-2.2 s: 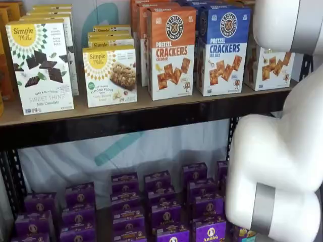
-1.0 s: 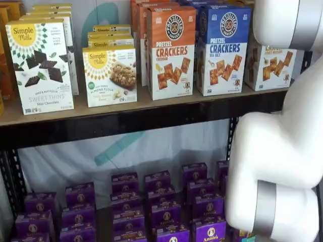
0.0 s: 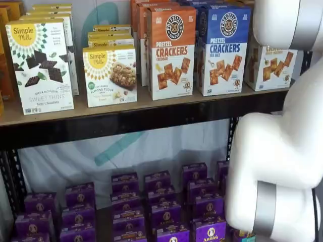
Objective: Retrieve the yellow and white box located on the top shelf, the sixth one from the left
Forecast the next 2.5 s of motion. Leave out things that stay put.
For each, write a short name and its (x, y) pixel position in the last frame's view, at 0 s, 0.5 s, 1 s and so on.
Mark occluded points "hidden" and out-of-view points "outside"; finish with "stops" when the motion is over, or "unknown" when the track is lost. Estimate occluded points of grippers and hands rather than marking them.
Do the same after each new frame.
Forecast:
yellow and white pretzel cracker box: (275, 48) (275, 48) (276, 48) (277, 46) (282, 48) (288, 56)

